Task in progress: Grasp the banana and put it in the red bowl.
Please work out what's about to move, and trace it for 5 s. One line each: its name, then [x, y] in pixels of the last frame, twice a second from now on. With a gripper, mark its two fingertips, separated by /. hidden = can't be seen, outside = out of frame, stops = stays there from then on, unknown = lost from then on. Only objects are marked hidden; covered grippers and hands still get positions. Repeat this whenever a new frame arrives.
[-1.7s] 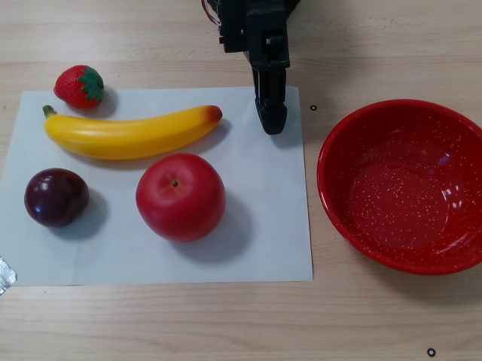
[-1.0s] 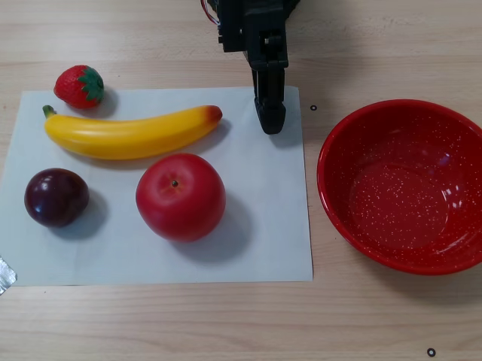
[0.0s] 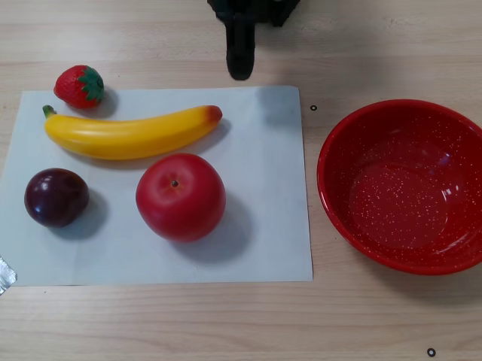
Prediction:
yellow banana: [132, 136] [132, 136] [132, 136] [132, 136] [132, 136] [132, 136] [132, 136] [132, 136] [131, 136] [125, 129] [117, 114]
black robot gripper: [240, 77]/[241, 72] [192, 71]/[194, 65] [144, 64]/[148, 58] [116, 67]/[121, 61] [116, 96]/[125, 71] [117, 133]/[130, 76] [120, 164]/[133, 85] [122, 177]/[135, 103] [122, 174]/[134, 117] [116, 165]/[128, 114] [105, 151]/[120, 99]

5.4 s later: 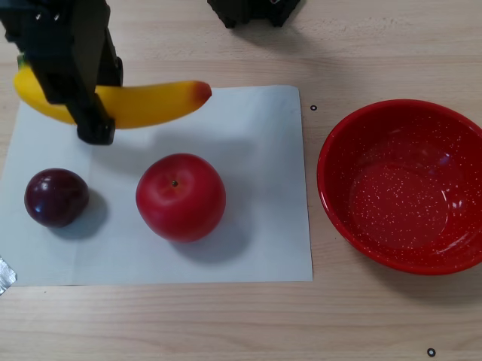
yellow banana: [110, 102] [130, 78] [271, 75] [343, 79] [369, 140] [399, 160] [424, 167] stops
black robot gripper: [97, 141]/[113, 87] [135, 117]/[134, 64] [316, 104]/[275, 53] [394, 98]/[351, 57] [428, 152]/[376, 115] [438, 164]/[384, 133] [429, 153]/[380, 130] [366, 96]/[344, 85] [289, 56]/[282, 49] [270, 123]/[268, 115] [292, 146]/[289, 139]

